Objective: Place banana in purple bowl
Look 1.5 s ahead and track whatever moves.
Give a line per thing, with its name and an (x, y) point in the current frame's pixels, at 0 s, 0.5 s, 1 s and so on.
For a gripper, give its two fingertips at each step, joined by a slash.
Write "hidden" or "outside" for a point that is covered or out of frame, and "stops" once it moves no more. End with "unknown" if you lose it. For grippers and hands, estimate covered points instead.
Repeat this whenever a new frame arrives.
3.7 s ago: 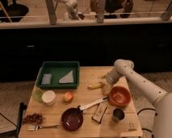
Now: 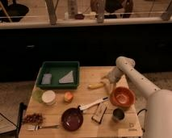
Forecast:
robot's right gripper: (109, 94)/(102, 81) (110, 94)/(101, 81) (108, 93)/(99, 81) (104, 91)/(98, 84)

